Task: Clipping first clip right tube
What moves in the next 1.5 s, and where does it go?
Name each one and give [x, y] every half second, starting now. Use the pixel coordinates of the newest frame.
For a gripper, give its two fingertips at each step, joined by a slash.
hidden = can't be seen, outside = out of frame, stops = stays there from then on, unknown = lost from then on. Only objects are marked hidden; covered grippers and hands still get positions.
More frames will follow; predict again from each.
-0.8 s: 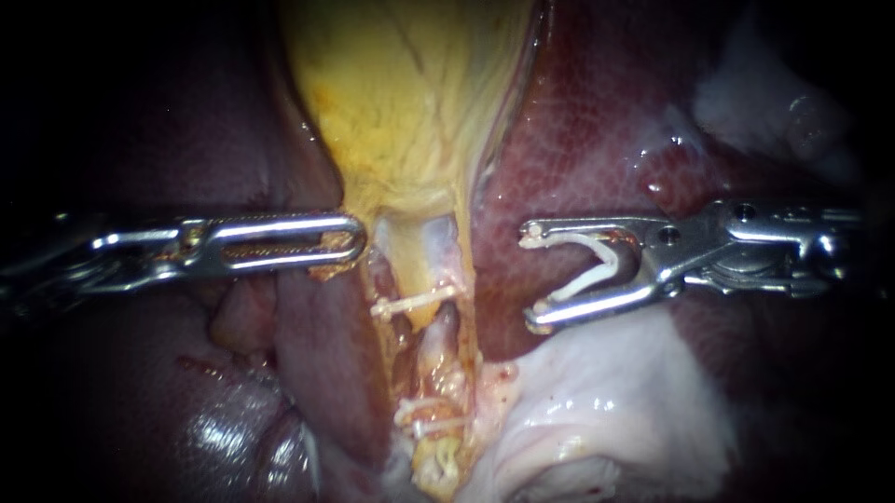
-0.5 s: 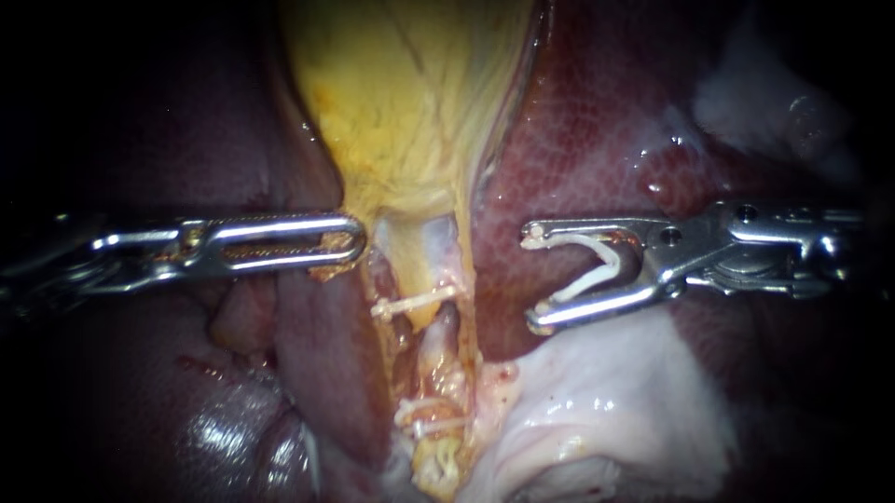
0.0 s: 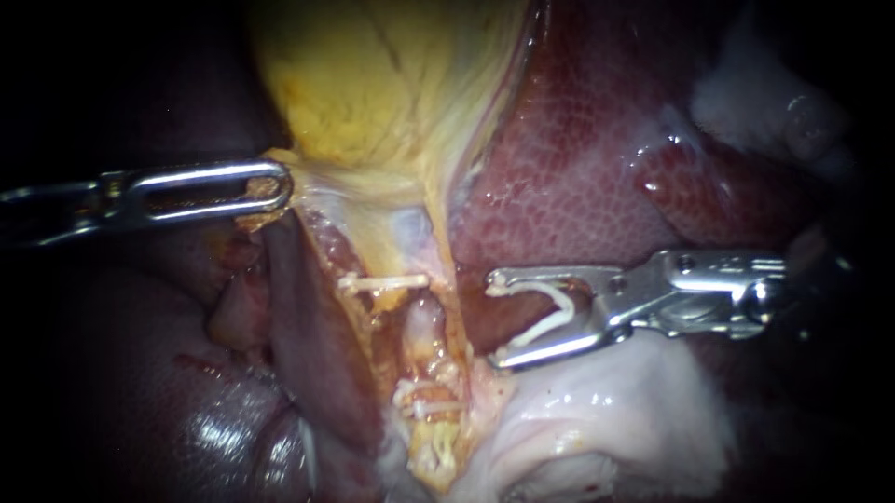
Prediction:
white surgical clip: [536, 312] [497, 353] [465, 387] [464, 387]
right gripper: [488, 278]/[491, 363] [456, 326]/[462, 400] [431, 369]/[438, 424] [432, 384]/[432, 404]

